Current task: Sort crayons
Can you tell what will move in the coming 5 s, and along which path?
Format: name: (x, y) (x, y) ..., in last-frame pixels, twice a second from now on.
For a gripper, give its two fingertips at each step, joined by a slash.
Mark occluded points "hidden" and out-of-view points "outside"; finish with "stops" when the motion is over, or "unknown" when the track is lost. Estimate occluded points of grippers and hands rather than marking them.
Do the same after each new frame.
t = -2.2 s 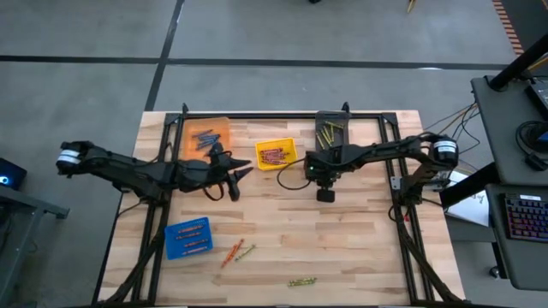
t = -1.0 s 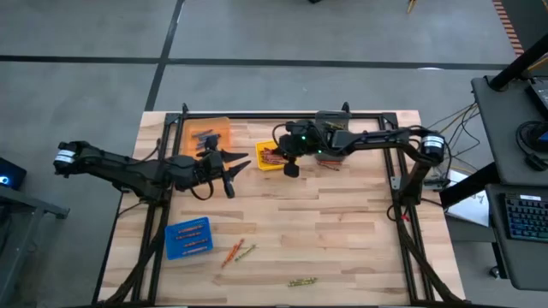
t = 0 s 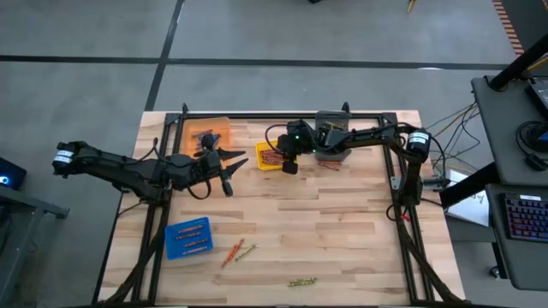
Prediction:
green crayon: (246, 252) (246, 252) (246, 252) (246, 252) (246, 252) hidden hidden hidden hidden (287, 246) (284, 243)
robot's left gripper: (246, 153)/(248, 158) (245, 160)/(248, 164) (251, 180)/(253, 185) (254, 196)/(256, 201) (253, 220)/(255, 225) (248, 235)/(250, 243) (250, 244)/(252, 253) (249, 248)/(250, 252) (255, 244)/(255, 244) (283, 243)/(283, 243) (289, 241)/(289, 241)
robot's right gripper: (275, 151)/(276, 148) (275, 148)/(277, 143) (281, 165)/(281, 160) (288, 173)/(288, 170) (305, 184)/(304, 181) (315, 200)/(314, 196) (318, 213)/(317, 209) (320, 219)/(319, 215) (318, 221)/(317, 217) (297, 231)/(295, 227) (283, 240)/(281, 235)

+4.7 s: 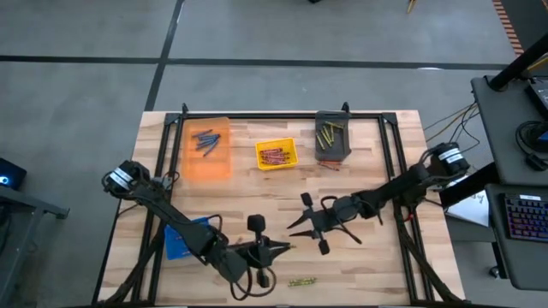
green crayon: (287, 246) (281, 240) (276, 234) hidden hidden hidden hidden hidden hidden (330, 134) (330, 134)
robot's left gripper: (290, 245)/(290, 245) (284, 237)/(284, 237) (280, 230)/(280, 230) (280, 226)/(281, 229) (269, 206)/(273, 217) (255, 178)/(260, 188) (252, 162)/(257, 171) (255, 167)/(260, 177) (258, 169)/(262, 179) (257, 168)/(261, 177) (256, 158)/(260, 167)
robot's right gripper: (290, 234)/(288, 229) (281, 240)/(278, 233) (274, 236)/(272, 228) (271, 231)/(271, 230) (277, 193)/(277, 192) (329, 126)/(330, 126) (336, 134)/(338, 133) (332, 131)/(335, 129) (324, 160)/(326, 157) (336, 175)/(337, 175) (334, 169)/(334, 168)

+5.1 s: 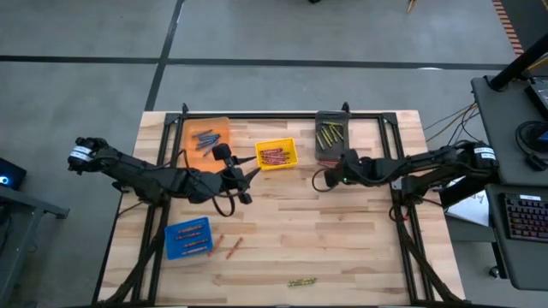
red crayon: (329, 167) (329, 167) (328, 166) hidden (326, 190) (326, 190) hidden hidden hidden (277, 156) (276, 156)
robot's left gripper: (256, 157)/(260, 166) (256, 156)/(260, 164) (256, 155)/(260, 164) (256, 155)/(260, 164) (256, 156)/(260, 164) (256, 156)/(260, 165) (257, 158)/(262, 166) (259, 174)/(263, 183) (258, 184)/(262, 193) (257, 193)/(260, 203) (256, 193)/(260, 203)
robot's right gripper: (335, 168)/(336, 168) (335, 167)/(336, 166) (328, 166)/(329, 166) (323, 173)/(324, 173) (326, 184)/(326, 184) (327, 197)/(328, 190) (329, 197)/(329, 196) (314, 184)/(314, 184) (282, 152)/(282, 152) (276, 151)/(276, 151) (277, 152)/(277, 152)

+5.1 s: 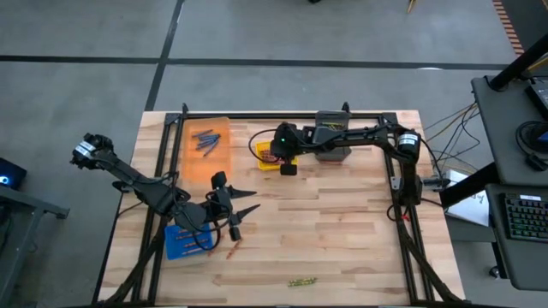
robot's left gripper: (256, 193)/(260, 203) (256, 193)/(259, 204) (252, 200)/(256, 209) (256, 221)/(259, 229) (248, 228)/(253, 236) (240, 236)/(246, 242) (237, 236)/(242, 241) (242, 239)/(243, 239) (243, 237)/(243, 237) (219, 240)/(219, 240) (202, 236)/(202, 236)
robot's right gripper: (277, 152)/(277, 152) (276, 155)/(277, 148) (288, 156)/(289, 149) (309, 173)/(309, 165) (313, 185)/(312, 177) (314, 189)/(313, 181) stops

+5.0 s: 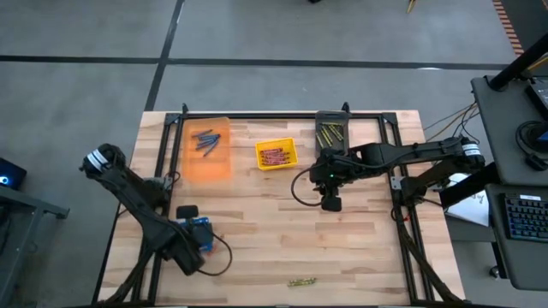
robot's left gripper: (201, 236)/(201, 236) (199, 234)/(199, 234) (198, 232)/(199, 236) (214, 236)/(214, 241) (229, 220)/(229, 225) (236, 206)/(236, 211) (240, 205)/(240, 209) (242, 199)/(243, 203) (241, 194)/(242, 198) (238, 190)/(239, 195) (238, 189)/(239, 193)
robot's right gripper: (315, 190)/(314, 183) (314, 189)/(314, 183) (314, 189)/(315, 183) (316, 192)/(317, 186) (325, 196)/(325, 191) (336, 193)/(338, 190) (334, 194)/(336, 191) (332, 176)/(334, 174) (337, 169)/(338, 169) (337, 165)/(337, 165) (339, 164)/(339, 164)

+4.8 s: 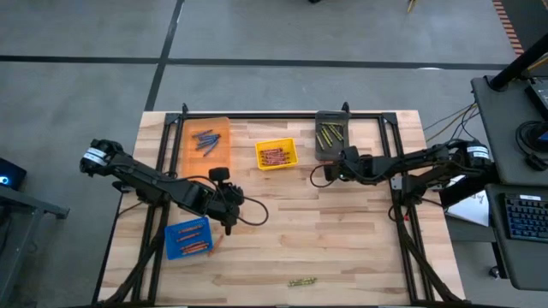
robot's right gripper: (338, 162)/(338, 162) (337, 166)/(337, 166) (336, 163)/(336, 163) (337, 160)/(337, 160) (334, 165)/(334, 165) (330, 185)/(330, 185) (342, 199)/(342, 195) (345, 205)/(344, 199) (357, 217)/(356, 211) (357, 223)/(355, 217) (353, 220)/(352, 215)

